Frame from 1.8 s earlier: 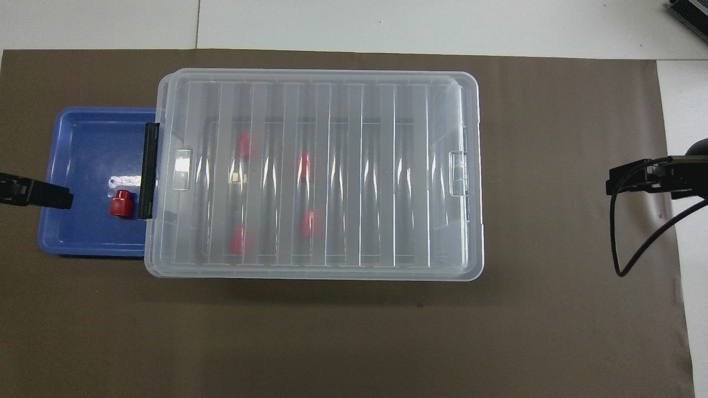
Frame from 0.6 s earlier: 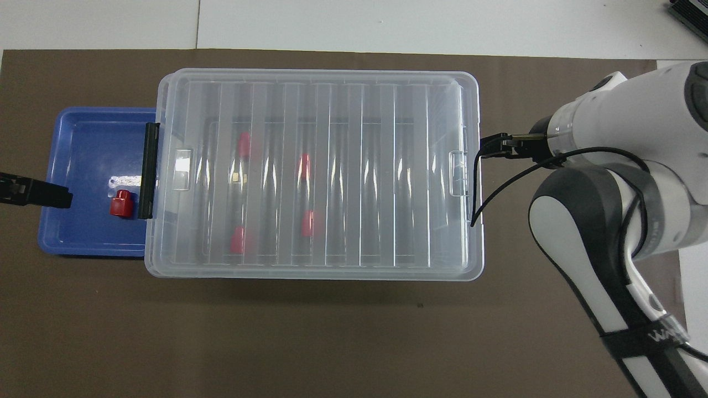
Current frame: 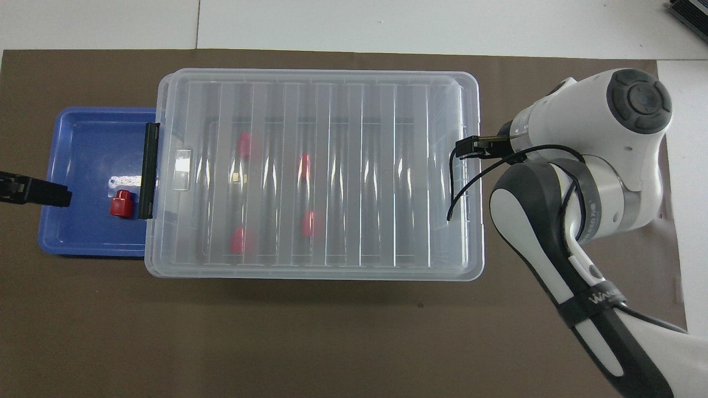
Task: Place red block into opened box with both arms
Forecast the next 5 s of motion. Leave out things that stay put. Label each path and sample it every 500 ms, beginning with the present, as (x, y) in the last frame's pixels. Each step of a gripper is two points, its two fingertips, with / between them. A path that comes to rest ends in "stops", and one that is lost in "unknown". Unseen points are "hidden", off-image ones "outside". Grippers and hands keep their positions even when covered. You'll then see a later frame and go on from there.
clear plastic lid: (316, 174) (330, 174) (355, 174) (375, 174) (389, 174) (402, 174) (416, 175) (429, 175) stops
red block: (122, 203) (122, 203) (122, 203) (122, 203) (122, 203) (122, 203) (122, 203) (122, 203) (112, 197) (95, 172) (152, 154)
robot's left gripper: (62, 197)/outside (57, 197)/outside (64, 187)/(4, 184) (90, 168)/(38, 166) (105, 168)/(59, 168) (123, 196)/(82, 205) (141, 201)/(103, 212) (135, 205)/(115, 207) (119, 199)/(104, 200) (76, 166)/(59, 172) (170, 142)/(154, 153)
robot's right gripper: (507, 154)/(464, 154) (525, 150)/(480, 151) (548, 149)/(502, 149) (568, 150)/(521, 149) (586, 148)/(538, 149) (598, 149)/(549, 151) (609, 151)/(560, 153) (627, 151)/(576, 155) (629, 152)/(577, 156) (642, 148)/(587, 151) (688, 165)/(626, 163)

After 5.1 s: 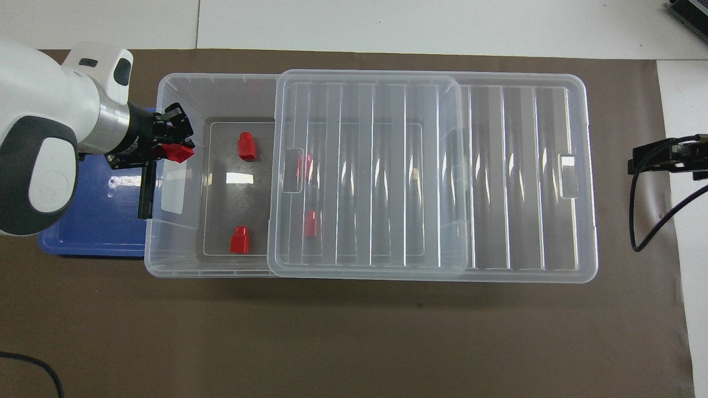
red block: (176, 149) (219, 175) (227, 185) (245, 189) stops
robot's left gripper: (187, 142)/(172, 152) (227, 169)/(213, 177) (234, 180)/(220, 187) (250, 185)/(236, 191) (253, 187)/(240, 191) (261, 183)/(231, 196) (251, 180)/(211, 197) (214, 171)/(165, 190) (106, 178)/(46, 185) (90, 183)/(29, 185) (80, 187)/(17, 189)
robot's right gripper: (693, 172)/(632, 167) (698, 188)/(638, 179) (698, 188)/(637, 179) (698, 188)/(637, 179) (698, 188)/(637, 179) (698, 188)/(637, 180) (696, 189)/(637, 180) (668, 187)/(650, 185) (665, 172)/(664, 172) (613, 149)/(612, 149) (584, 144)/(584, 144)

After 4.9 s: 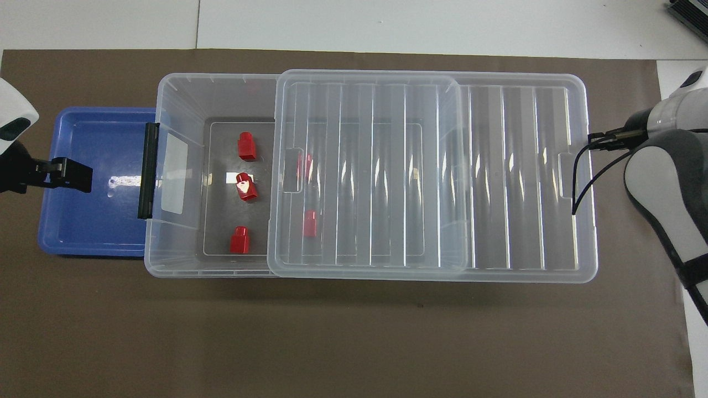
clear plastic lid: (431, 176) (406, 175) (376, 175) (345, 175) (331, 175) (323, 175) (316, 176) stops
robot's left gripper: (84, 184)/(23, 186) (47, 192)/outside (55, 200)/outside (53, 193)/outside (53, 193)/outside (53, 193)/outside (54, 193)/outside (56, 191)/outside (73, 192)/(7, 187) stops
robot's right gripper: (591, 145)/(590, 145) (562, 144)/(562, 144) (535, 145)/(534, 145) (501, 149)/(501, 149) (491, 152)/(491, 152) (481, 154)/(481, 154) (479, 155)/(479, 155) (508, 156)/(507, 156) (582, 155)/(554, 154) (672, 186)/(610, 180) (689, 197)/(627, 188)

